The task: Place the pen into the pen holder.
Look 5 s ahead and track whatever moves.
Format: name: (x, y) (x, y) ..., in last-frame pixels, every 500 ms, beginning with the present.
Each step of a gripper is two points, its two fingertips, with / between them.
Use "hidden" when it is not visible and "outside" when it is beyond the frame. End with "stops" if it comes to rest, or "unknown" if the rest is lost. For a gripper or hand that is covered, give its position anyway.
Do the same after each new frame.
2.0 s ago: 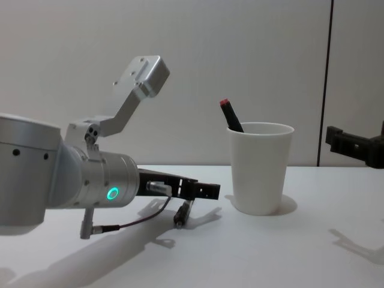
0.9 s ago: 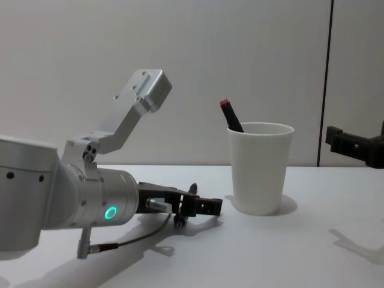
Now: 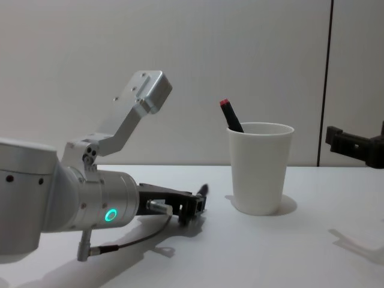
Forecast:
black pen: (194, 205) (194, 205) (194, 205) (193, 201) (188, 187) (168, 158) (143, 117) (132, 61) hidden hidden hidden
left gripper: (204, 203)/(194, 199) (202, 202)/(196, 200) (202, 202)/(196, 200) (201, 198)/(194, 195) (196, 184)/(188, 180) (177, 156)/(169, 151) (153, 114)/(144, 109) (141, 57)/(132, 50) (148, 18)/(138, 14) (163, 0)/(154, 0) (185, 0)/(176, 0)
right gripper: (329, 134)/(383, 127) (329, 134)/(383, 127) (329, 134)/(383, 127) (329, 134)/(383, 127) (329, 134)/(383, 127) (329, 134)/(383, 127) (329, 134)/(383, 127) (329, 134)/(383, 127) (329, 134)/(383, 127) (328, 136)/(383, 130) (325, 143)/(378, 144)

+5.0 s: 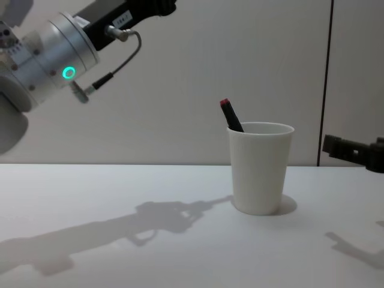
left gripper: (185, 0)/(176, 0) (215, 0)/(206, 0) (228, 0)/(220, 0) (237, 1)/(228, 0) stops
right gripper: (325, 143)/(378, 144) (322, 120)/(366, 139) (327, 68)/(362, 106) (327, 31)/(356, 81) (325, 14)/(344, 57) (322, 0)/(326, 27) (304, 0)/(307, 15) (288, 0)/(291, 14) (275, 0)/(278, 9) (263, 0)/(268, 6) (255, 0)/(264, 5)

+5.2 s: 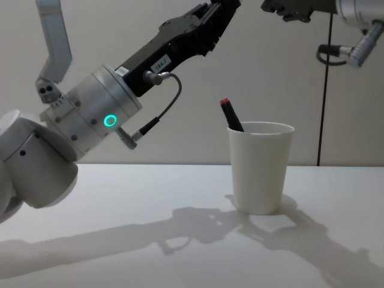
black pen: (237, 10) (237, 10) (237, 10) (237, 10) (237, 10) (237, 10) (239, 11) (239, 11) (239, 11) (254, 7) (268, 4)
left gripper: (238, 2)/(229, 0) (238, 2)/(229, 0) (238, 2)/(229, 0) (238, 2)/(229, 0) (238, 2)/(229, 0) (238, 2)/(229, 0) (238, 2)/(229, 0) (238, 2)/(229, 0) (239, 2)/(228, 0) (246, 1)/(223, 0) (253, 1)/(217, 1)
right gripper: (253, 0)/(263, 5) (251, 0)/(262, 8) (247, 0)/(260, 11) (244, 0)/(256, 14) (243, 0)/(253, 14) (244, 0)/(247, 7) (244, 0)/(246, 0) (244, 0)/(246, 0) (244, 0)/(246, 0) (264, 0)/(266, 0) (283, 0)/(286, 0)

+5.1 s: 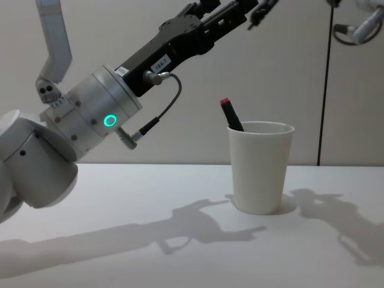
black pen: (271, 3) (287, 11) (291, 22) (285, 34) (277, 48) (275, 62) (274, 76) (266, 102) (259, 128) (252, 154) (252, 154)
left gripper: (254, 1)/(216, 1) (235, 0)/(194, 0) (205, 0)/(163, 0) (178, 0)/(135, 0) (170, 0)/(125, 0) (169, 0)/(124, 0) (167, 0)/(123, 0) (167, 0)/(123, 0) (167, 0)/(123, 0) (167, 0)/(123, 0) (173, 1)/(128, 0)
right gripper: (287, 0)/(290, 0) (296, 0)/(300, 2) (291, 3)/(297, 7) (277, 13)/(285, 17) (267, 29)/(275, 31) (263, 46)/(272, 47) (259, 63)/(269, 62) (254, 58)/(280, 60) (250, 53)/(290, 59) (246, 48)/(300, 57) (289, 16)/(344, 22)

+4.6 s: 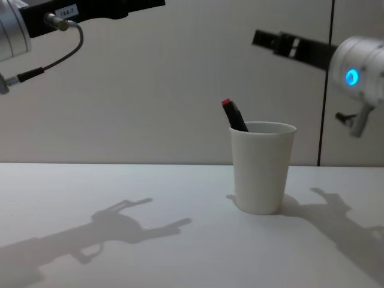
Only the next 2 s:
left gripper: (167, 0)/(123, 0) (174, 1)/(129, 0) (179, 32)/(132, 23) (179, 81)/(130, 65) (175, 120)/(123, 102)
right gripper: (254, 38)/(307, 48) (297, 11)/(353, 16) (318, 30)/(376, 34) (323, 83)/(381, 85) (327, 123)/(383, 118)

